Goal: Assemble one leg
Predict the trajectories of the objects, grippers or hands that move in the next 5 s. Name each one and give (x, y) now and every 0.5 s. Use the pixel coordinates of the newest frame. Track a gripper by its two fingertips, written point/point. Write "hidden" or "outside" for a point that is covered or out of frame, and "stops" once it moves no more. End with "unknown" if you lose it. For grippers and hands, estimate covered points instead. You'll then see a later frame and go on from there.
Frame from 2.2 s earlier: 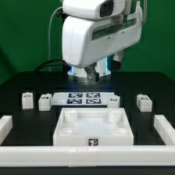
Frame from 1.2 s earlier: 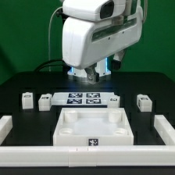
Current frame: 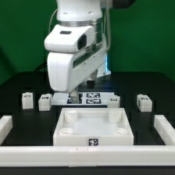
white square tabletop: (93, 127) (93, 127) (93, 127) (92, 128) (91, 128) (89, 128) (97, 129) (116, 131) (123, 132) stops
gripper: (77, 101)/(89, 89) (83, 108)/(86, 99) (83, 111)/(87, 101) (89, 121)/(91, 111) (89, 118)/(90, 114) (89, 117)/(89, 116) (89, 117)/(89, 116) (108, 119)/(108, 118) (115, 122)/(114, 119) (115, 126)/(113, 115) (115, 126)/(113, 115)

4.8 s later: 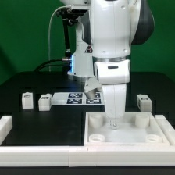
gripper: (115, 126)/(113, 115) (114, 120)/(115, 109) (117, 108)/(122, 100) (111, 107)/(129, 100) (128, 100)/(152, 98) (135, 98)/(159, 97) (132, 101)/(155, 97) (135, 101)/(158, 98) (133, 102)/(156, 102) (138, 102)/(151, 102) (139, 102)/(149, 102)

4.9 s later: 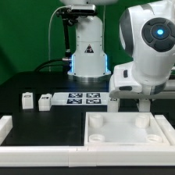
white square tabletop: (124, 132) (124, 132) (124, 132) (124, 132) (124, 132) (124, 132) (124, 132) (124, 132) (123, 132) (121, 132) (120, 132)
white table leg with tags: (143, 103) (143, 102) (151, 86) (155, 90) (153, 83) (155, 85) (154, 94) (152, 101) (152, 107) (154, 113) (155, 119)
gripper: (139, 102)/(149, 102) (139, 101)/(149, 101) (147, 84)/(158, 84) (151, 90)/(162, 90) (147, 80)/(159, 79) (152, 78)/(165, 76) (145, 91)/(159, 89) (145, 91)/(159, 90) (149, 99)/(163, 98) (150, 108)/(164, 107) (147, 115)/(161, 113)

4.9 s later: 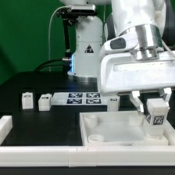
white square tabletop: (120, 132) (120, 132) (119, 132) (119, 132) (119, 132) (119, 132) (122, 132) (124, 131) (125, 131) (127, 131) (128, 131)
gripper: (148, 113)/(162, 112) (146, 116)/(160, 115) (140, 118)/(163, 116) (136, 119)/(167, 115) (134, 118)/(165, 114) (138, 113)/(169, 107) (138, 116)/(170, 109) (147, 114)/(161, 111) (147, 113)/(163, 112) (153, 111)/(166, 115) (154, 110)/(168, 117)

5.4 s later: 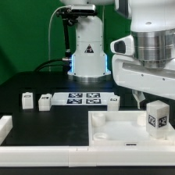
gripper: (148, 110)/(173, 118) (144, 113)/outside (145, 117)/outside (149, 116)/(171, 111) (151, 115)/(167, 114) (152, 115)/(165, 118) (156, 113)/(171, 119) (149, 114)/outside (146, 119)/outside (152, 120)/(170, 117) (152, 119)/(168, 118)

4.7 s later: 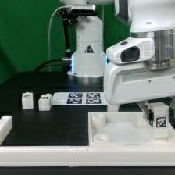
gripper: (153, 120)/(168, 117) (151, 119)/(167, 119) (151, 118)/(163, 122) (149, 116)/(166, 124) (146, 118)/outside (144, 122)/outside (149, 122)/(171, 118) (152, 120)/(167, 119) (154, 118)/(166, 121) (156, 118)/(166, 122) (147, 118)/outside

